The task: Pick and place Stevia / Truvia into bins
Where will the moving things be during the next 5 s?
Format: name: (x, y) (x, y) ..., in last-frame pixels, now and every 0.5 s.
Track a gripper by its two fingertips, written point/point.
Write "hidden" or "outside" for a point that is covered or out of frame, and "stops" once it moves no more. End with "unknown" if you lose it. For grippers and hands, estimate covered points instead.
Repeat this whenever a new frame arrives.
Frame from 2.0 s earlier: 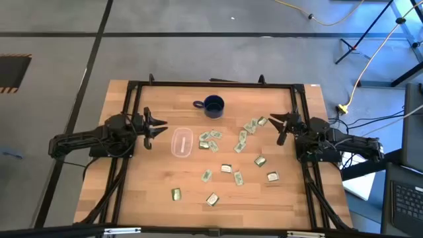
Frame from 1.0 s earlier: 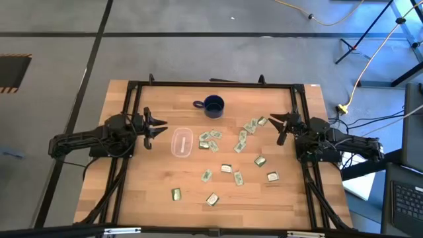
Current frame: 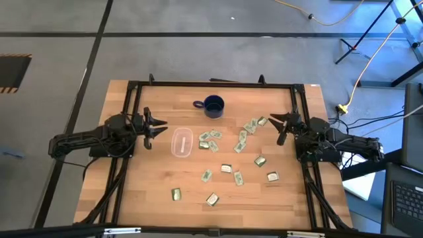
robot's left gripper: (168, 123)/(168, 127) (168, 123)/(168, 128) (168, 123)/(168, 128) (168, 123)/(168, 128) (168, 123)/(168, 128) (168, 123)/(168, 128) (168, 126)/(168, 130) (179, 145)/(178, 150) (181, 175)/(180, 178) (182, 183)/(181, 187) (181, 188)/(180, 193)

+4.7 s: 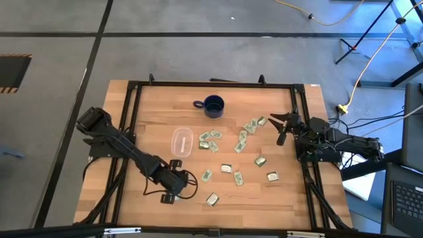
green and white Truvia packet: (176, 194) hidden hidden hidden hidden hidden hidden hidden hidden (184, 147) (184, 147)
robot's left gripper: (181, 184)/(180, 189) (181, 189)/(180, 193) (177, 189)/(176, 193) (179, 189)/(178, 191) (180, 190)/(180, 191) (189, 173)/(189, 174) (185, 145)/(185, 146) (183, 141)/(184, 142) (198, 141)/(198, 144) (204, 142)/(203, 146) (204, 143)/(203, 147)

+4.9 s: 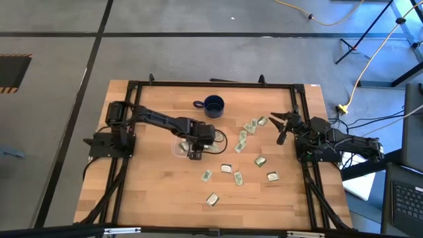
green and white Truvia packet: (204, 145) (204, 145) (204, 145) (204, 145) (204, 145) hidden hidden (185, 139) hidden (184, 139) (184, 139)
robot's left gripper: (204, 143)/(203, 147) (203, 144)/(203, 146) (203, 146)/(203, 146) (203, 148)/(202, 151) (202, 149)/(202, 149) (205, 144)/(205, 144) (187, 137)/(187, 138) (183, 140)/(183, 141) (190, 134)/(190, 137) (202, 134)/(202, 137) (203, 136)/(203, 139)

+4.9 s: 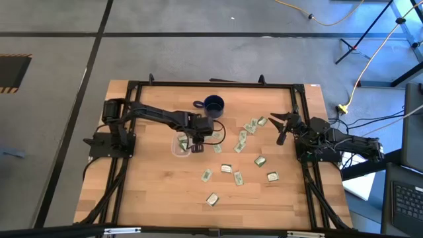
pale green Stevia packet: (205, 136) (205, 136) hidden hidden hidden hidden (185, 143) stops
robot's left gripper: (203, 136)/(203, 139) (202, 137)/(202, 139) (202, 139)/(202, 140) (203, 139)/(203, 139) (195, 138)/(195, 139) (183, 142)/(183, 142) (183, 142)/(184, 144) (201, 134)/(202, 137) (215, 135)/(215, 138) stops

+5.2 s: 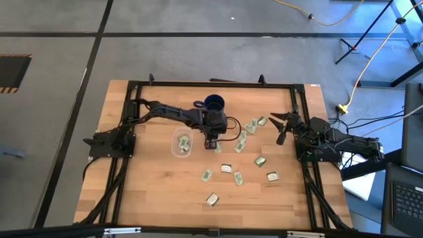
pale green Stevia packet: (216, 134) (214, 136) (206, 138) (198, 139) (189, 141) hidden (186, 143) stops
pale green Stevia packet: (217, 147) (216, 149) (215, 149) (215, 149) (215, 149) (215, 149) (215, 149) (215, 149) (215, 149) (214, 149) (206, 147)
robot's left gripper: (216, 136)/(216, 137) (212, 139)/(212, 139) (196, 144)/(196, 144) (187, 144)/(187, 144) (184, 142)/(184, 142) (190, 137)/(191, 141) (213, 142)/(212, 145) (214, 146)/(214, 149) (213, 147)/(213, 149) (213, 148)/(213, 148) (203, 143)/(203, 143)

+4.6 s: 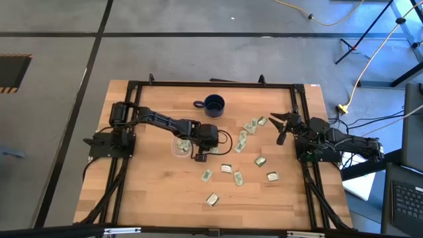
pale green Stevia packet: (213, 149) (204, 146) (195, 143) (186, 140) (186, 140) (186, 140) (186, 140) (186, 140) hidden hidden hidden
robot's left gripper: (211, 148)/(211, 148) (199, 142)/(199, 142) (183, 141)/(183, 141) (183, 139)/(184, 142) (206, 159)/(205, 162) (209, 175)/(208, 178) (205, 175)/(205, 178) (204, 176)/(204, 177) (204, 177)/(204, 177) (191, 155)/(191, 155) (182, 147)/(182, 147)

